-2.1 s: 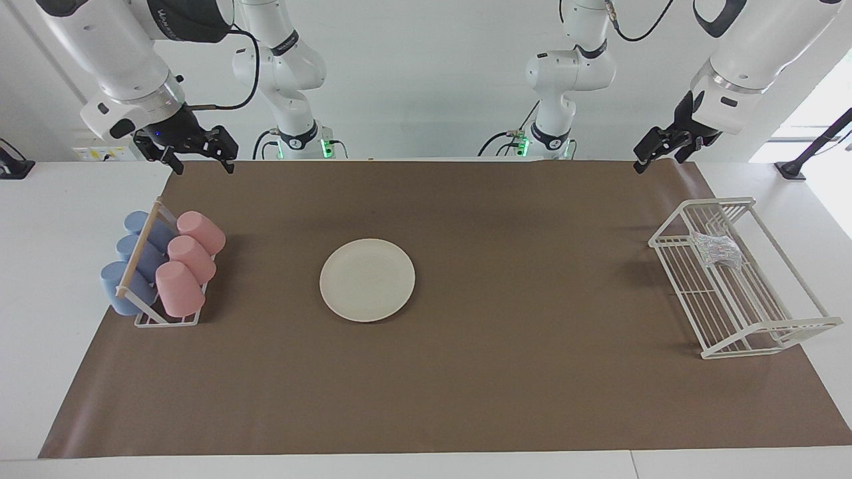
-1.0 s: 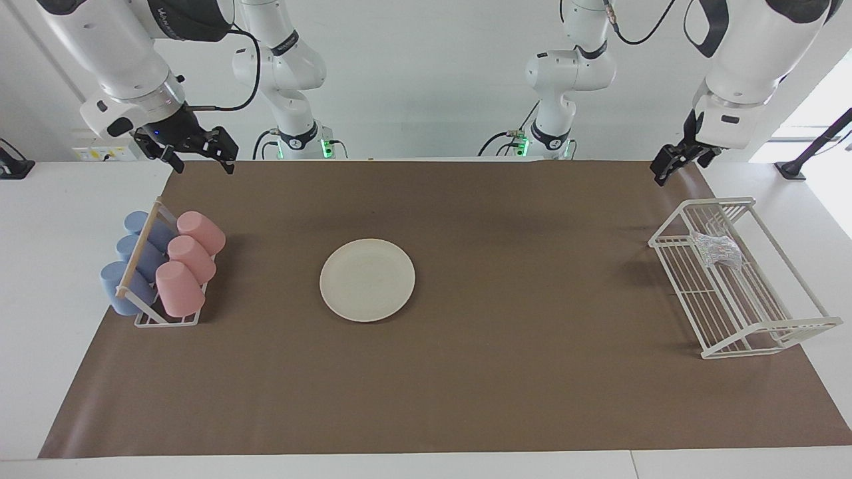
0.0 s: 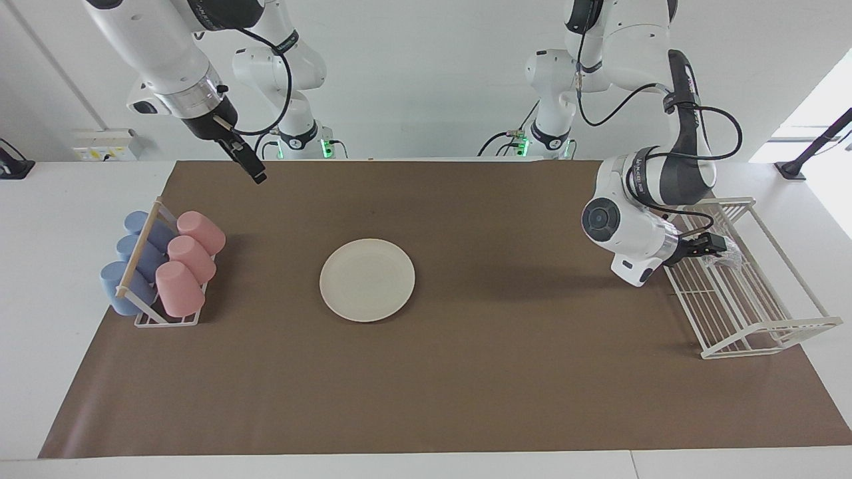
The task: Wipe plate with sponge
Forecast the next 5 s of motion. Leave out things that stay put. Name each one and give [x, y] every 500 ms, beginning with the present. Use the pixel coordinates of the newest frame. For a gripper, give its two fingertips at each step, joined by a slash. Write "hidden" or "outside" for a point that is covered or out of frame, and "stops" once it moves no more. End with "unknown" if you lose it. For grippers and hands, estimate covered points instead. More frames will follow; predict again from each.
silver mesh sponge: [718, 249] [718, 249] [719, 249] [724, 245] [691, 222] [640, 189] [574, 176] [509, 145] [461, 126] [461, 121] [462, 118]
robot's left gripper: [675, 263]/[719, 252] [687, 263]/[731, 253] [709, 259]/[722, 255] [718, 256]/[721, 255] [690, 226]/[693, 225] [653, 194]/[655, 194] [585, 184]/[586, 184] [519, 149]/[519, 150] [462, 130]/[462, 132] [467, 125]/[468, 128] [469, 124]/[469, 126]
robot's right gripper: [236, 155]/[262, 180] [258, 151]/[278, 180] [294, 144]/[308, 175] [346, 131]/[354, 163] [354, 128]/[362, 159] [362, 125]/[370, 157] [372, 125]/[382, 155] [375, 126]/[385, 156] [425, 110]/[434, 136] [433, 99]/[442, 126] [441, 108]/[450, 133]

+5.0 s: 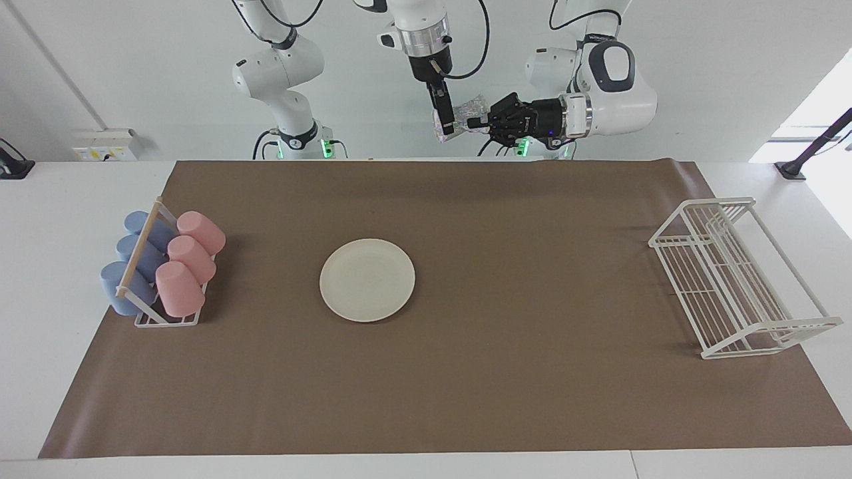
silver mesh sponge: [462, 118] [463, 117] [465, 116] [465, 115] [463, 116] [461, 118] [415, 190] [396, 247] [376, 269] [353, 278] [372, 273]
robot's left gripper: [469, 124]/[469, 126] [472, 122]/[472, 124] [472, 121]/[472, 123] [472, 120]/[472, 122] [472, 118]/[472, 121] [479, 105]/[476, 132] [480, 109]/[481, 137] [489, 129]/[500, 151] [510, 143]/[529, 161] [536, 158]/[563, 172] [548, 166]/[578, 178]
robot's right gripper: [441, 108]/[450, 133] [448, 104]/[457, 129] [457, 105]/[465, 129] [462, 116]/[466, 130] [464, 122]/[465, 126] [460, 127]/[462, 129] [417, 199]/[418, 202] [395, 262]/[396, 265] [374, 275]/[376, 278] [352, 284]/[354, 286] [385, 273]/[387, 275]

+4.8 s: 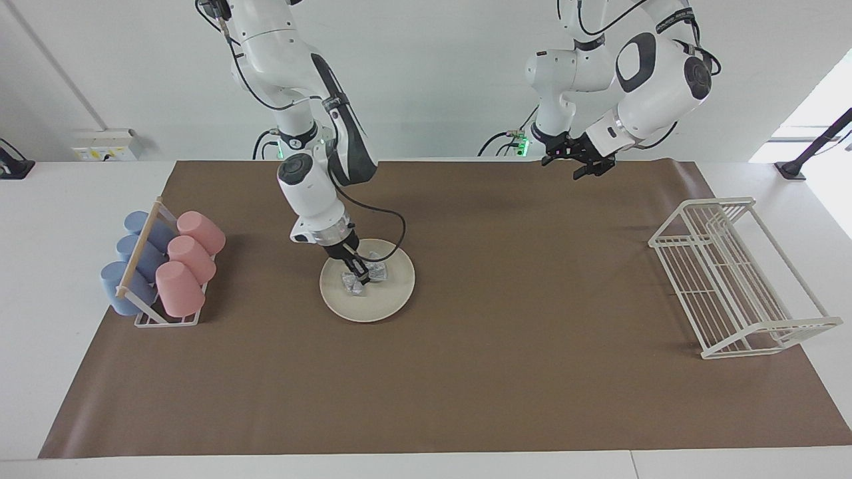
silver mesh sponge: [365, 275] [383, 270] [362, 278] [365, 277] [375, 259] [387, 237] [384, 179] [401, 144] [414, 132] stops
robot's left gripper: [544, 163]/[574, 176] [549, 170]/[580, 179] [549, 171]/[580, 180] [550, 172]/[581, 180] [551, 173]/[582, 182] [552, 174]/[583, 182] [539, 165]/[559, 177] [515, 137]/[520, 158] [457, 126]/[462, 148] [444, 126]/[449, 141] [434, 128]/[438, 137]
robot's right gripper: [364, 281]/[366, 283] [389, 273]/[390, 275] [359, 285]/[361, 287] [359, 285]/[360, 287] [385, 274]/[387, 276] [388, 254]/[390, 257] [383, 191]/[385, 193] [402, 147]/[404, 150] [414, 140]/[416, 143] stops

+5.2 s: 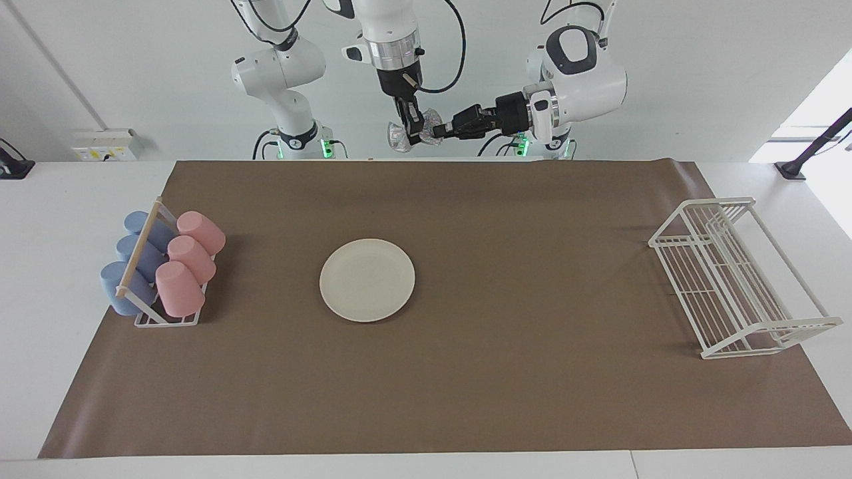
silver mesh sponge: [417, 130] [416, 130] [417, 132] [430, 145] [461, 168] [513, 178] [566, 186] [620, 193] [675, 200] [719, 233] [729, 248]
robot's left gripper: [434, 131]/[436, 134] [435, 132]/[435, 132] [437, 128]/[437, 129] [445, 143]/[446, 143] [469, 164]/[470, 165] [517, 173]/[519, 173] [567, 178]/[569, 178] [614, 191]/[616, 190] [664, 199]/[665, 198] [711, 244]/[713, 243] [719, 251]/[721, 250]
robot's right gripper: [414, 140]/[416, 143] [414, 139]/[416, 143] [387, 135]/[408, 155] [325, 160]/[362, 173] [273, 177]/[316, 180] [215, 186]/[263, 185] [185, 176]/[235, 176] [181, 169]/[230, 171] [179, 167]/[228, 169] [173, 165]/[221, 168] [174, 171]/[221, 173]

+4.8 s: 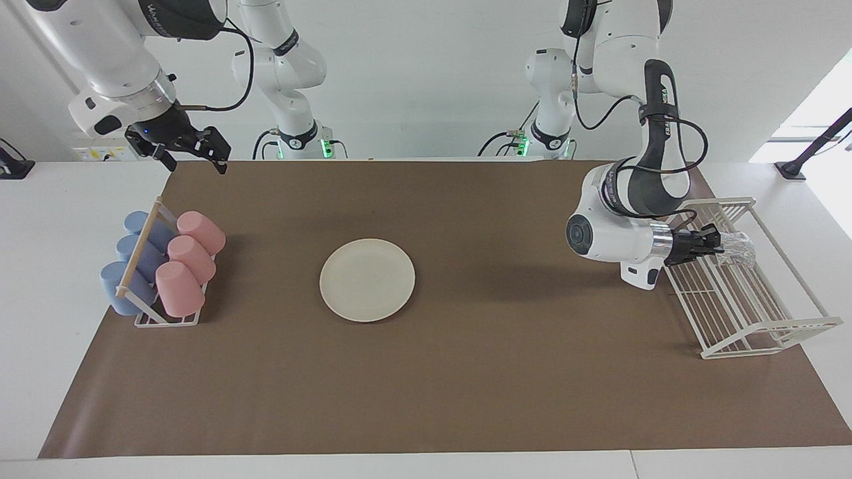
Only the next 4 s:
robot's left gripper: [720, 249]/[722, 248] [710, 252]/[712, 251] [707, 254]/[713, 250] [689, 262]/[724, 240] [663, 264]/[701, 240] [658, 222]/[696, 201] [648, 163]/[687, 152] [643, 155]/[682, 147] [639, 165]/[678, 156]

